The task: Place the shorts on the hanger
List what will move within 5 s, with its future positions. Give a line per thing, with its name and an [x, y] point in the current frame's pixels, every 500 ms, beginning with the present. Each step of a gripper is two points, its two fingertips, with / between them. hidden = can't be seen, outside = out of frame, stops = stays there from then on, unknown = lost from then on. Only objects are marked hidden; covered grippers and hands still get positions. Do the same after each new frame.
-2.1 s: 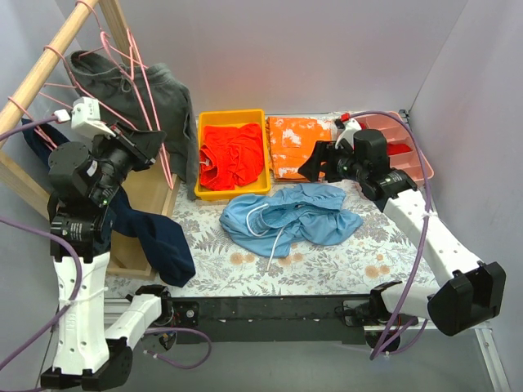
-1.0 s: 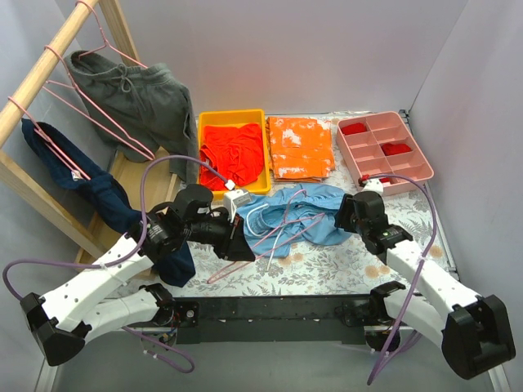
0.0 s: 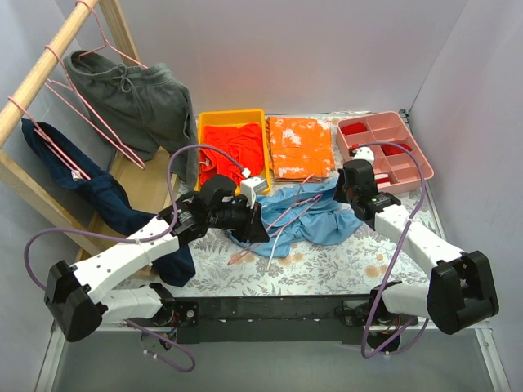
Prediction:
light blue shorts: [291, 217] [296, 213] [299, 210] [300, 208] [302, 206] [302, 202] [301, 201] [300, 201] [297, 201] [297, 200] [301, 203]
pink wire hanger: [279, 219] [285, 210] [287, 201] [286, 195] [289, 191] [286, 188] [286, 186] [285, 185] [282, 184] [282, 189] [289, 191]
robot's left gripper: [269, 239]/[270, 240] [286, 225]/[287, 226] [282, 216]/[283, 217] [281, 207]/[282, 209] [282, 209]/[282, 210] [280, 204]/[281, 205] [279, 203]/[280, 203] [279, 201]/[280, 201] [277, 199]/[278, 199] [285, 192]/[286, 192] [293, 195]/[294, 195]
robot's right gripper: [339, 189]/[339, 189] [326, 169]/[326, 169] [305, 155]/[305, 155] [295, 151]/[316, 149] [314, 141]/[338, 144] [319, 182]/[333, 185] [293, 200]/[305, 203] [284, 202]/[296, 207] [282, 211]/[282, 211] [283, 228]/[283, 228] [285, 239]/[285, 239]

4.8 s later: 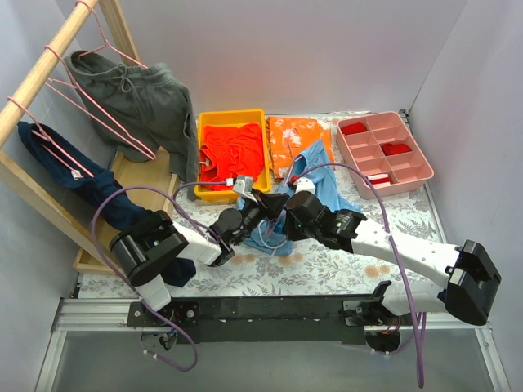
light blue shorts: [301, 201] [302, 205] [300, 207] [299, 212] [299, 215] [298, 216] [297, 218] [295, 216] [293, 209] [288, 206] [281, 190]
pink wire hanger: [284, 192] [294, 190] [298, 193] [292, 203] [294, 208] [296, 208] [300, 207] [296, 190] [287, 172] [283, 163] [276, 151]
robot's left gripper: [287, 194]/[288, 194] [295, 196]/[296, 197] [302, 201]/[303, 201] [285, 224]/[286, 224] [292, 213]/[295, 214] [299, 203]/[304, 205] [305, 186]/[307, 187] [303, 186]/[304, 187] [292, 166]/[294, 166] [281, 158]/[283, 159] [277, 141]/[278, 143]
robot's right gripper: [284, 230]/[284, 230] [289, 244]/[289, 244] [288, 247]/[288, 247] [294, 243]/[294, 243] [299, 244]/[299, 244] [300, 244]/[300, 244] [302, 245]/[302, 245] [304, 217]/[304, 217] [299, 194]/[302, 194] [300, 163]/[315, 160] [307, 154]/[309, 154]

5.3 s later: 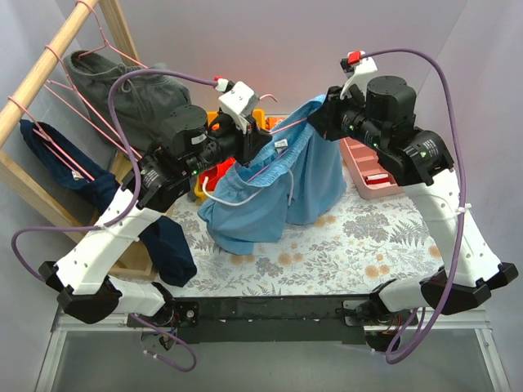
light blue shorts: [276, 178] [265, 206] [268, 212] [269, 213] [269, 214] [269, 214] [269, 214] [271, 212] [276, 206] [276, 204] [277, 200]
pink wire hanger: [271, 142] [267, 169] [272, 174] [273, 174] [276, 176] [276, 176] [280, 179] [280, 178] [275, 171] [276, 165] [277, 160]
robot's left gripper: [272, 136]/[273, 137] [268, 164]/[269, 165] [271, 164]/[273, 165] [274, 164]/[276, 165] [277, 165]/[279, 166] [279, 166]/[281, 167] [259, 174]/[279, 185] [255, 219]/[269, 227] [264, 223]/[276, 231] [275, 216]/[284, 220] [283, 211]/[289, 213]
robot's right gripper: [308, 117]/[311, 116] [291, 140]/[300, 137] [270, 139]/[278, 142] [268, 128]/[273, 134] [265, 133]/[267, 136] [266, 135]/[266, 135] [273, 143]/[273, 143] [269, 151]/[269, 151] [263, 146]/[263, 146] [257, 143]/[257, 143] [256, 137]/[256, 137]

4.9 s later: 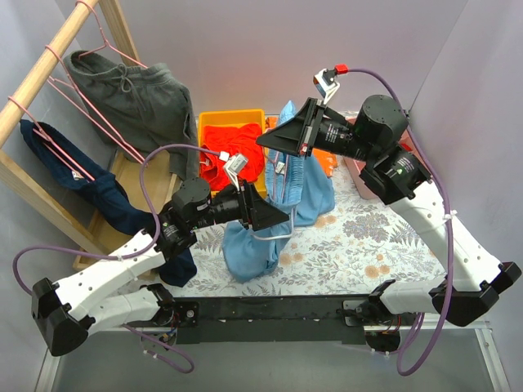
light blue shorts: [277, 200] [274, 198] [273, 197] [273, 195] [274, 185] [265, 175] [269, 168] [267, 162] [247, 159] [223, 158] [208, 152]
pink wire hanger: [278, 160] [273, 159] [271, 158] [268, 159] [265, 148] [260, 130] [266, 122] [249, 101] [217, 92] [182, 90] [159, 81]
robot's left gripper: [283, 212]/[289, 215] [284, 210]/[289, 214] [287, 212]/[287, 212] [283, 212]/[284, 212] [282, 199]/[282, 200] [278, 189]/[279, 190] [280, 184]/[281, 185] [271, 147]/[272, 147] [259, 134]/[260, 133] [230, 118]/[231, 117] [209, 95]/[211, 93]
robot's right gripper: [256, 139]/[256, 139] [253, 137]/[253, 137] [255, 140]/[255, 140] [266, 145]/[271, 145] [311, 117]/[333, 123] [304, 120]/[322, 129] [263, 138]/[276, 141] [245, 176]/[253, 174] [214, 186]/[218, 183] [194, 189]/[196, 188] [185, 184]/[187, 184]

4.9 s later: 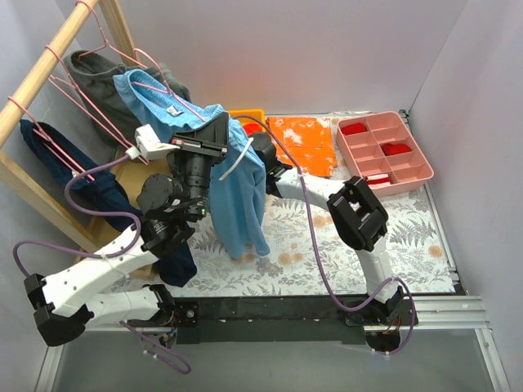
light blue shorts: [214, 157] [194, 141] [184, 139] [177, 138] [163, 134] [153, 136] [150, 141] [148, 142] stops
pink wire hanger: [166, 87] [141, 66] [125, 59] [111, 55] [97, 53] [87, 56] [86, 63] [90, 68] stops
robot's left gripper: [223, 113]/[225, 111] [197, 83]/[198, 81] [178, 77]/[179, 74] [163, 68]/[164, 65] [146, 65]/[147, 62] [135, 66]/[136, 63] [135, 77]/[135, 74] [137, 84]/[139, 76] [148, 103]/[161, 79] [179, 111]/[199, 97] [154, 124]/[179, 105]
robot's right gripper: [189, 186]/[192, 186] [183, 183]/[185, 184] [179, 180]/[181, 181] [179, 182]/[182, 183] [183, 186]/[186, 189] [187, 192]/[190, 195] [196, 197]/[201, 199] [220, 203]/[231, 201] [232, 191]/[245, 187] [248, 183]/[264, 175] [252, 193]/[269, 184]

